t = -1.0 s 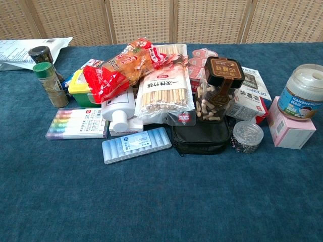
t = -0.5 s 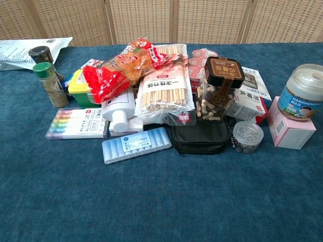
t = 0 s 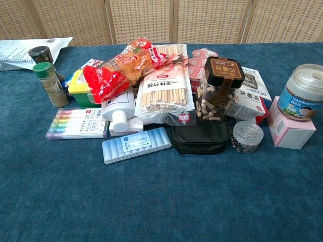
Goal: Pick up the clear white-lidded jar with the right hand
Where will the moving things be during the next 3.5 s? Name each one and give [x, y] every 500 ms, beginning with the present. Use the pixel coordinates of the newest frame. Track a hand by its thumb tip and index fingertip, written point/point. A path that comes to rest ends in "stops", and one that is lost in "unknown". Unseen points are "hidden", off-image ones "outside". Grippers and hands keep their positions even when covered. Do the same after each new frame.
clear white-lidded jar with blue label: [303, 92] [303, 92] [303, 92] [303, 92] [303, 92] [303, 89] [300, 71] [297, 51]
right robot hand: outside outside [321, 109]/[322, 78] [319, 108]/[319, 76] [307, 105]/[302, 73] [297, 101]/[290, 63] [294, 86]/[289, 41] [290, 67]/[286, 21]

